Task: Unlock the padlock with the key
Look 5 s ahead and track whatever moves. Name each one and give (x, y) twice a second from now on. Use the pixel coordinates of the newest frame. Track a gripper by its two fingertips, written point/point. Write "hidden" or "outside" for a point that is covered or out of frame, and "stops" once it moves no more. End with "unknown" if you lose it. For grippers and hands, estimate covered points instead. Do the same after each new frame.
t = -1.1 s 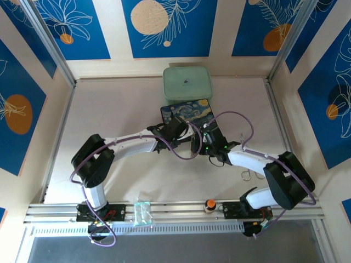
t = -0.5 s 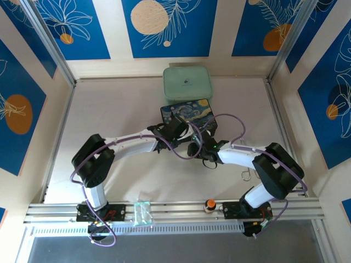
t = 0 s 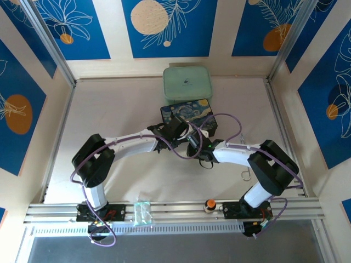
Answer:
Starry Night tin box: (189, 121) (189, 121) (191, 120) (192, 119) (192, 119) (193, 119) (194, 119) (191, 120) (187, 120) (184, 120) (182, 119)
brass padlock: hidden hidden hidden (192, 142) (194, 142) (198, 141) (202, 140) (206, 140) (209, 139) (207, 138) (206, 137)
robot's left gripper: (172, 134)/(175, 139) (173, 134)/(175, 139) (175, 134)/(177, 138) (177, 133)/(179, 138) (178, 134)/(180, 138) (178, 134)/(179, 138) (179, 134)/(181, 137) (178, 133)/(179, 137) (171, 132)/(174, 137) (165, 128)/(172, 137) (159, 120)/(173, 131)
robot's right gripper: (192, 150)/(198, 151) (194, 150)/(198, 151) (194, 148)/(197, 150) (192, 145)/(194, 148) (192, 140)/(193, 143) (198, 138)/(198, 141) (201, 139)/(201, 142) (203, 136)/(204, 139) (209, 143)/(212, 145) (210, 150)/(214, 152) (207, 135)/(214, 139)

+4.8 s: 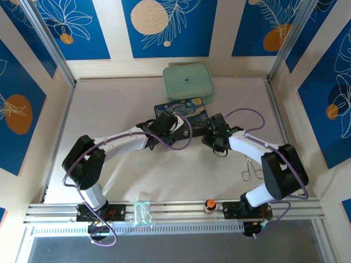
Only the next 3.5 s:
brass padlock: (205, 137) (206, 137) hidden (218, 145) stops
robot's left gripper: (161, 125)/(172, 137) (153, 122)/(168, 132) (149, 132)/(164, 141) (145, 133)/(161, 142) (112, 128)/(132, 132) (102, 127)/(121, 128) (105, 127)/(123, 128) (105, 126)/(124, 127)
robot's right gripper: (208, 141)/(214, 145) (207, 135)/(214, 139) (206, 141)/(212, 143) (215, 147)/(222, 149) (228, 128)/(239, 130) (231, 128)/(241, 129) (225, 122)/(242, 123) (225, 122)/(243, 123)

